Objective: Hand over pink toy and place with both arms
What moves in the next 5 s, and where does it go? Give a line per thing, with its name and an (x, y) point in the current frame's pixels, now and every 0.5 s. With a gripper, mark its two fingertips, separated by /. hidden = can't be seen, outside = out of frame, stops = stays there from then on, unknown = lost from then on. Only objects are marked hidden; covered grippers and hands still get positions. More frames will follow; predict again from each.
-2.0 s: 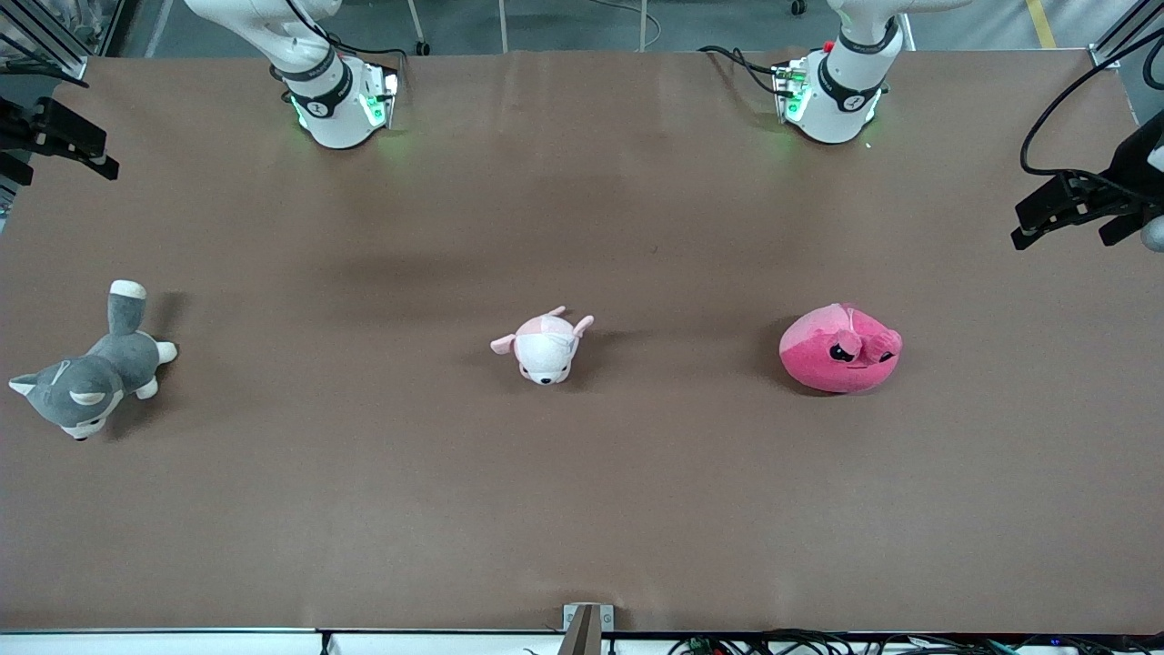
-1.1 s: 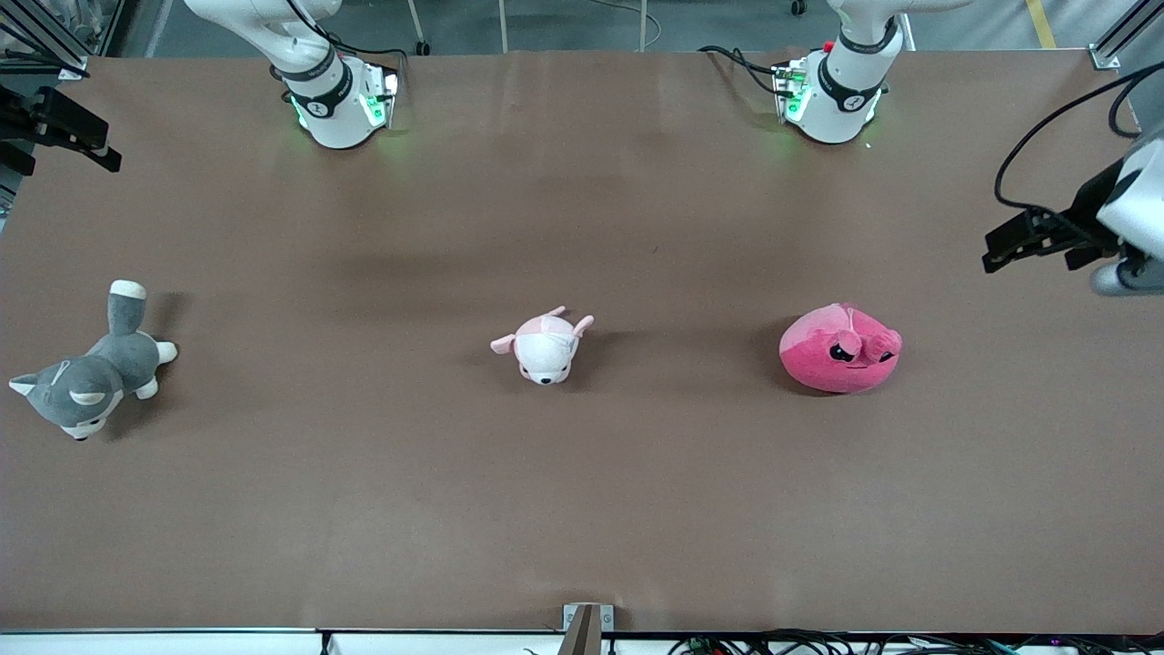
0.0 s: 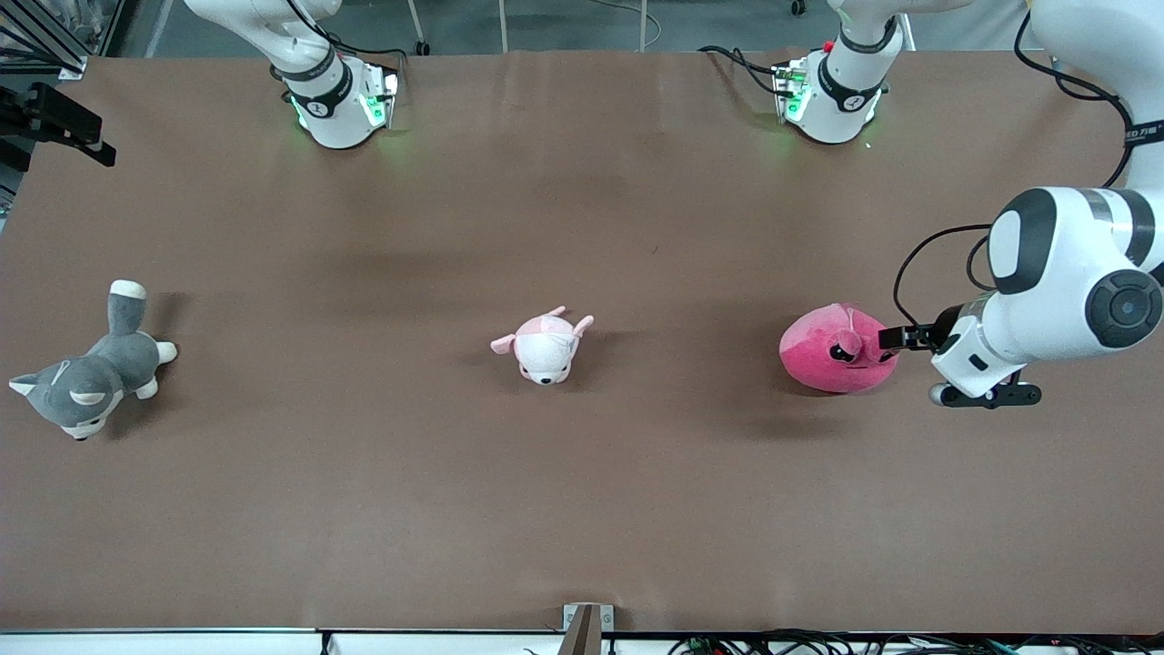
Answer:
bright pink round plush toy: (840, 349) (840, 349) (840, 349) (840, 349) (830, 346) (774, 332) (619, 309) (497, 295) (452, 294) (439, 297) (428, 300)
robot's left gripper: (886, 343)/(942, 341) (873, 350)/(926, 347) (867, 350)/(910, 347) (870, 348)/(896, 346) (871, 341)/(878, 341) (818, 319)/(825, 319) (638, 287)/(646, 286) (498, 266)/(506, 266) (452, 260)/(459, 260) (430, 263)/(437, 263) (431, 268)/(438, 268)
robot's right gripper: (31, 164)/(111, 159) (32, 164)/(111, 159) (31, 164)/(111, 159) (31, 164)/(111, 159) (31, 164)/(111, 159) (30, 168)/(110, 164) (46, 244)/(115, 247) (103, 277)/(162, 282) (205, 267)/(254, 298) (295, 247)/(330, 296) (364, 241)/(395, 291)

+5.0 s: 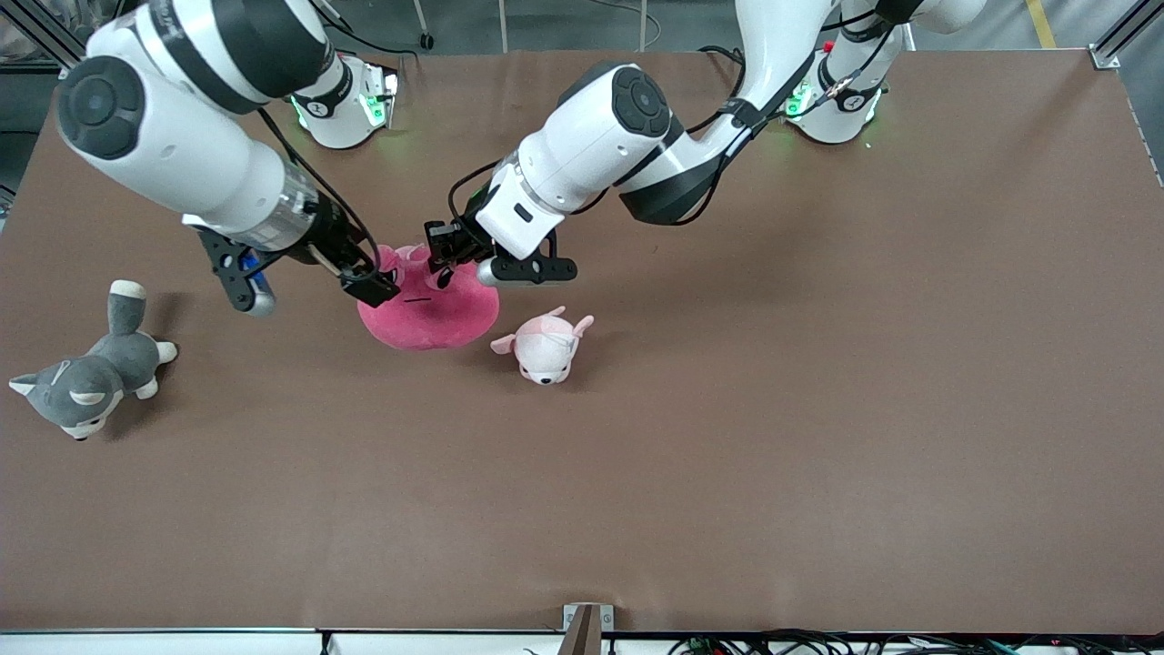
bright pink round plush toy: (427, 300) (430, 300) (427, 300) (394, 306) (357, 319) (310, 355) (300, 355) (295, 353) (293, 357) (290, 361) (288, 365)
robot's left gripper: (431, 268)/(438, 268) (432, 269)/(439, 269) (432, 269)/(439, 270) (429, 270)/(441, 270) (411, 246)/(468, 250) (577, 183)/(648, 188) (785, 173)/(860, 182) (904, 209)/(978, 213) (986, 250)/(1060, 249) (1000, 263)/(1075, 261) (1016, 262)/(1093, 260)
robot's right gripper: (362, 241)/(393, 292) (380, 244)/(407, 288) (392, 260)/(400, 274) (380, 268)/(384, 275) (320, 287)/(325, 293) (271, 328)/(276, 333) (263, 331)/(268, 335) (250, 325)/(256, 329) (232, 319)/(263, 339) (147, 329)/(203, 334) (73, 291)/(142, 290)

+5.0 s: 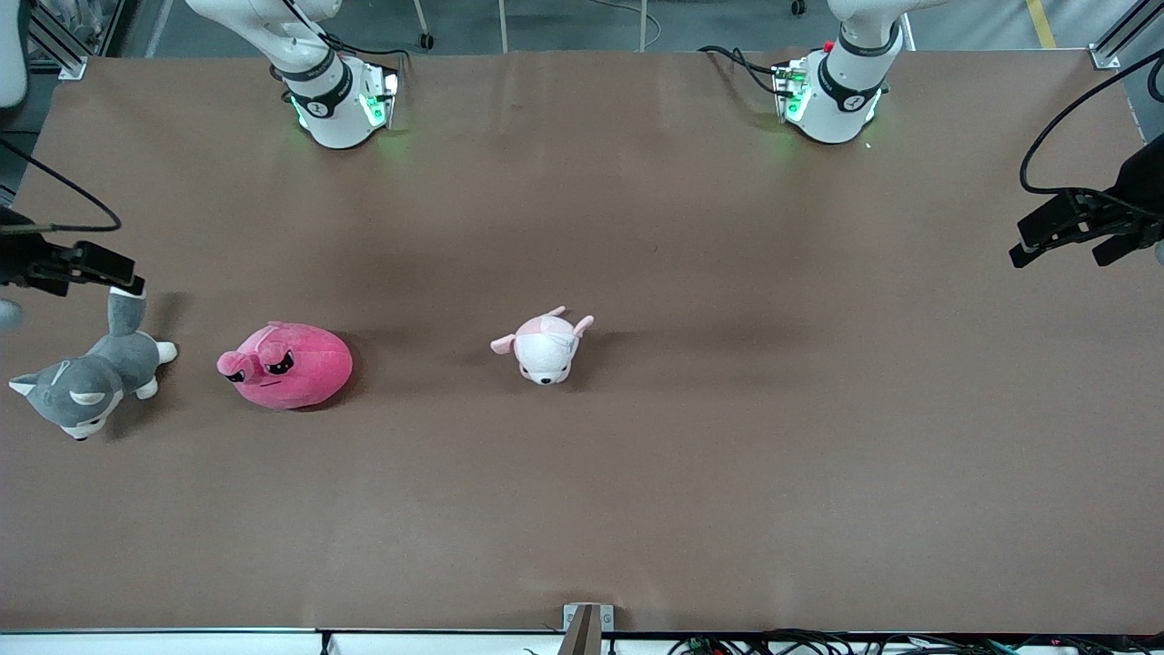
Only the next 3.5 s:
robot's right gripper: (66, 289)/(137, 288) (56, 286)/(132, 283) (62, 277)/(137, 273) (58, 253)/(135, 249) (54, 218)/(131, 213) (46, 207)/(124, 203) (36, 198)/(116, 195) (37, 196)/(115, 192)

